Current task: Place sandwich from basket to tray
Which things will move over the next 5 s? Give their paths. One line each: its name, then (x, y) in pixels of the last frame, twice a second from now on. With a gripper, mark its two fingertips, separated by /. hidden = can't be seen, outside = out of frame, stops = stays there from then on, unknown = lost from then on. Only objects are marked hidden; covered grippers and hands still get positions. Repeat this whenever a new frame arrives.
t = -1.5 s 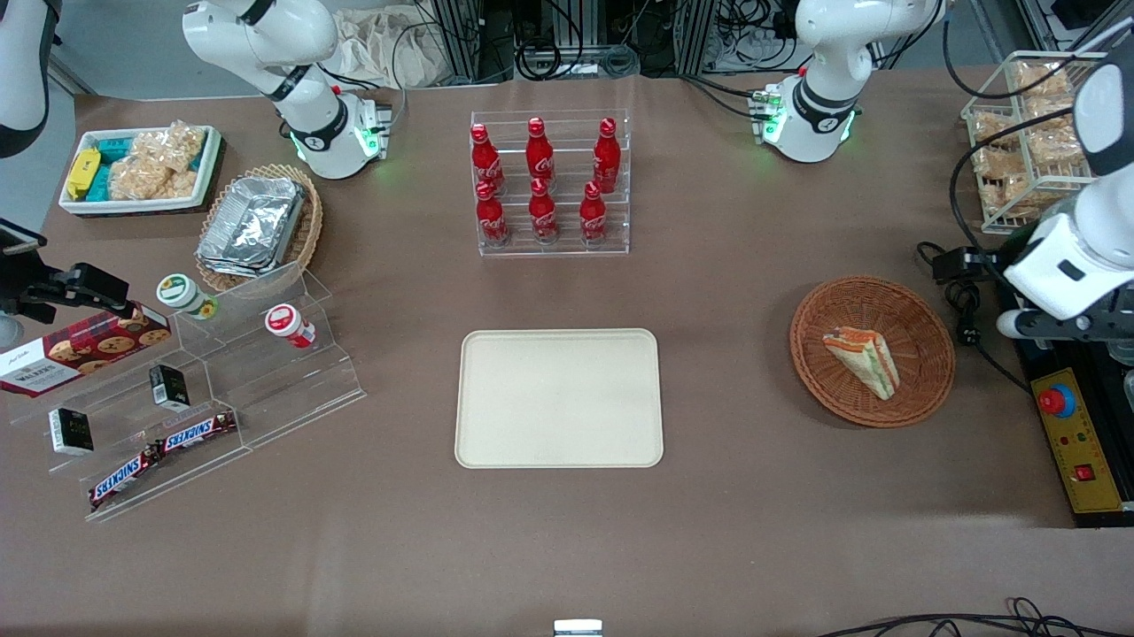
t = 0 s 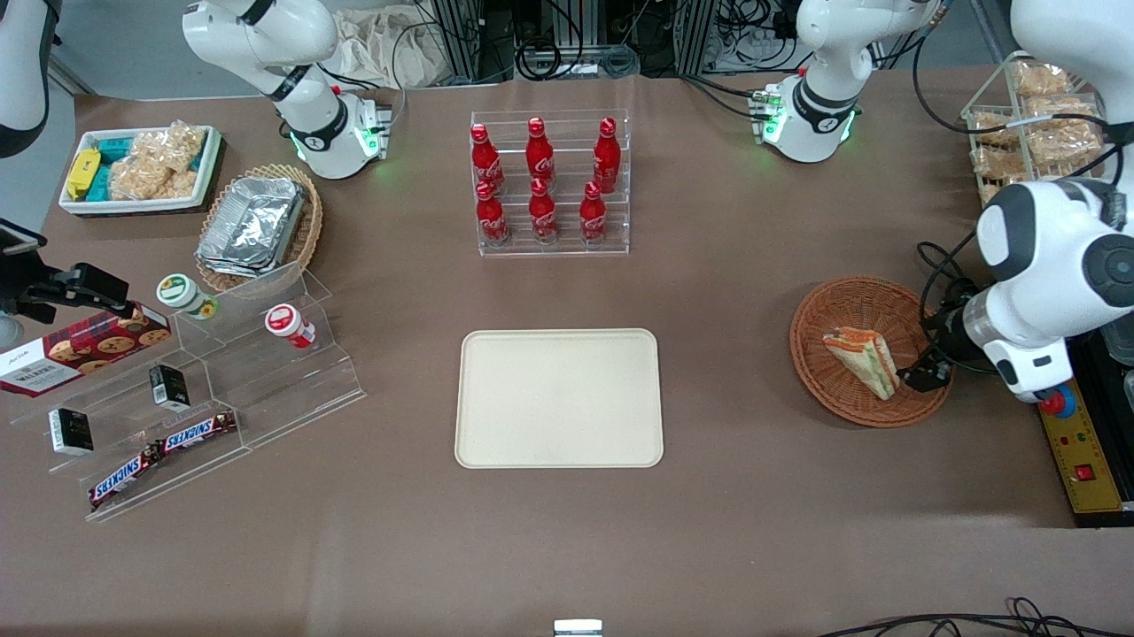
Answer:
wrapped triangular sandwich: (865, 359) (865, 359) (865, 359) (865, 359) (874, 363) (887, 374) (835, 380) hidden hidden hidden (634, 398)
gripper: (915, 382)/(933, 335) (887, 374)/(903, 331) (875, 375)/(891, 333) (868, 374)/(883, 338) (876, 369)/(883, 354) (904, 376)/(908, 367) (806, 378)/(815, 372) (682, 378)/(690, 376) (639, 386)/(647, 385) (631, 393)/(645, 391) (630, 401)/(678, 393)

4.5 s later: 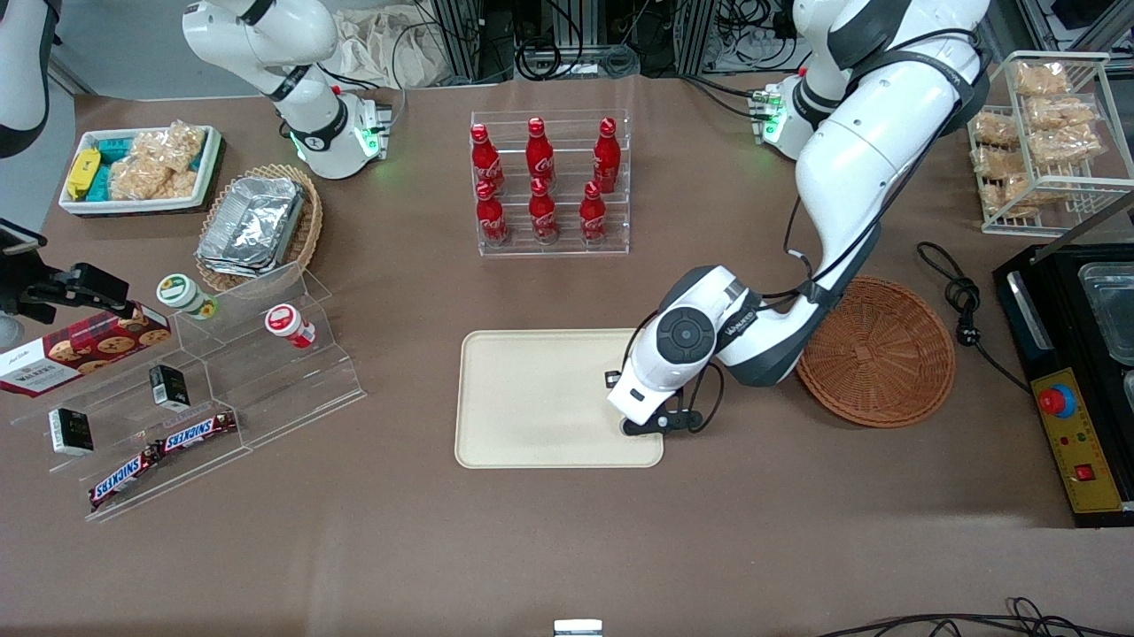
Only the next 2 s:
gripper: (632, 393)/(644, 391) (629, 401)/(676, 394) (706, 402)/(761, 384) (777, 346)/(832, 324) (867, 321)/(926, 303)

